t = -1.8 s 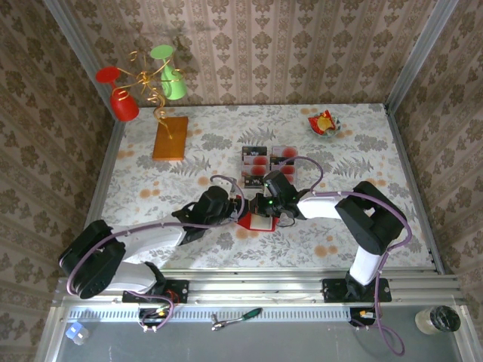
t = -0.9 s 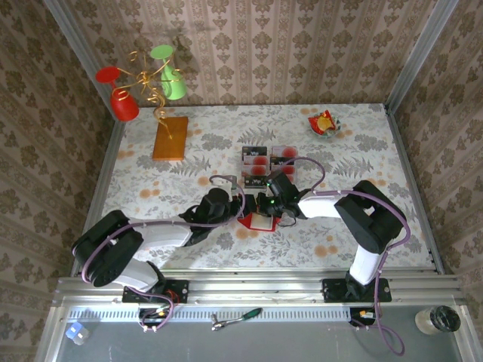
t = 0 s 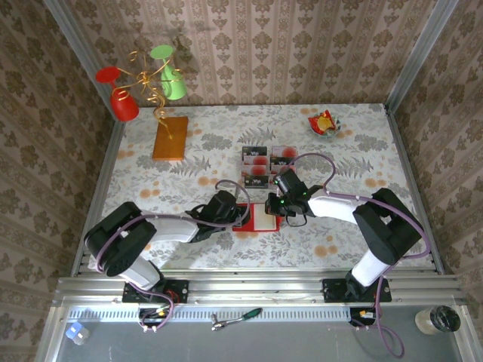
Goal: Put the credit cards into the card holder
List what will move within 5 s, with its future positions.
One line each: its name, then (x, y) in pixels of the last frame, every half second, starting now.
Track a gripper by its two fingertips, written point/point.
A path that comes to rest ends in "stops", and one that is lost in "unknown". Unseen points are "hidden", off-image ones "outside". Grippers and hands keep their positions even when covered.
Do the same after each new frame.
robot's left gripper: (237, 211)/(248, 211) (243, 211)/(256, 214) (242, 211)/(259, 217) (243, 211)/(260, 217) (244, 211)/(257, 217) (244, 211)/(257, 217) (244, 211)/(257, 217) (242, 211)/(256, 217) (241, 212)/(254, 218) (241, 212)/(254, 218) (229, 202)/(244, 207)
robot's right gripper: (267, 209)/(267, 209) (270, 207)/(270, 207) (270, 209)/(270, 209) (264, 208)/(265, 208) (263, 208)/(264, 208) (263, 199)/(271, 201) (260, 202)/(267, 204) (255, 202)/(261, 203) (255, 201)/(263, 203) (250, 202)/(258, 203) (247, 203)/(254, 204)

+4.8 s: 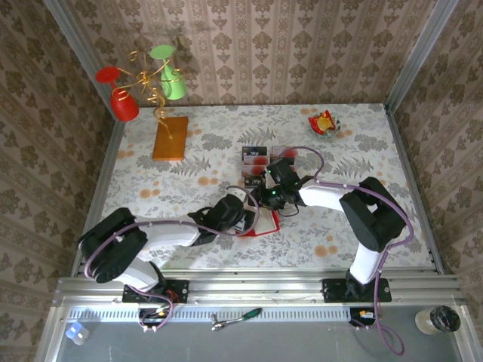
red card holder: (255, 221) (255, 221) (256, 222) (255, 222) (254, 222) (254, 223) (254, 224) (254, 223) (255, 223) (262, 218) (271, 210)
robot's left gripper: (235, 207)/(250, 213) (223, 200)/(238, 203) (215, 196)/(230, 198) (209, 194)/(225, 195) (207, 201)/(222, 202) (209, 204)/(224, 206) (214, 212)/(229, 214) (216, 212)/(231, 215) (218, 212)/(233, 214) (219, 211)/(234, 214) (230, 204)/(244, 207)
robot's right gripper: (249, 203)/(256, 205) (244, 203)/(251, 205) (236, 215)/(246, 217) (230, 218)/(242, 222) (235, 220)/(239, 221) (238, 221)/(239, 221) (239, 223)/(240, 224) (239, 221)/(240, 221) (263, 203)/(272, 204) (276, 209)/(277, 209) (299, 210)/(299, 211)

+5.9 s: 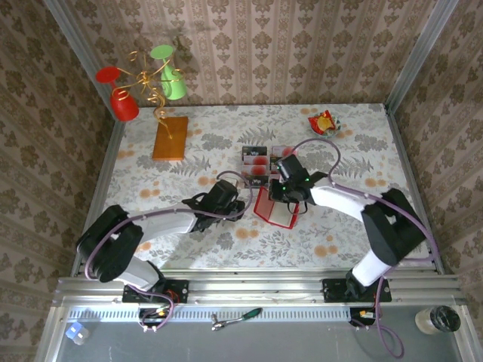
red card holder: (276, 208) (273, 211) (270, 210) (269, 208) (266, 211) stops
robot's right gripper: (272, 193)/(273, 194) (258, 203)/(259, 203) (257, 201)/(258, 201) (270, 209)/(270, 209) (261, 216)/(262, 216) (254, 216)/(255, 216) (253, 215)/(253, 215) (254, 211)/(258, 212) (268, 165)/(281, 165) (256, 173)/(265, 169) (252, 177)/(260, 172)

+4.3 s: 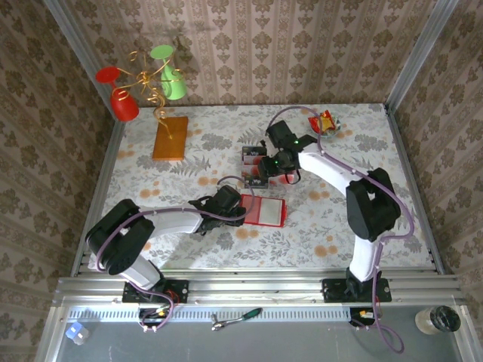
black VIP card: (256, 182) (256, 182) (256, 182) (256, 182) (256, 182) (256, 182) (255, 180) (253, 178) (251, 173) (259, 179) (258, 197)
robot's right gripper: (263, 172)/(273, 169) (253, 176)/(261, 172) (254, 177)/(260, 174) (255, 178)/(260, 173) (255, 177)/(260, 172) (255, 177)/(259, 172) (256, 174)/(257, 173) (254, 175)/(254, 174) (252, 167)/(252, 167) (259, 177)/(259, 177) (261, 194)/(261, 193)

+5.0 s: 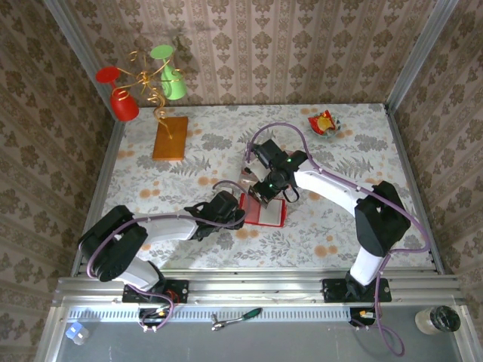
black VIP card: (258, 197) (258, 199) (258, 201) (258, 204) (263, 202) (263, 201) (264, 200) (266, 201) (266, 201) (266, 204) (266, 206)
robot's right gripper: (261, 194)/(261, 193) (261, 200)/(261, 200) (260, 200)/(260, 199) (260, 200)/(260, 199) (264, 198)/(265, 198) (272, 203)/(273, 203) (270, 197)/(270, 197) (272, 203)/(272, 203) (271, 202)/(271, 202) (272, 205)/(273, 205) (273, 206)/(273, 206)

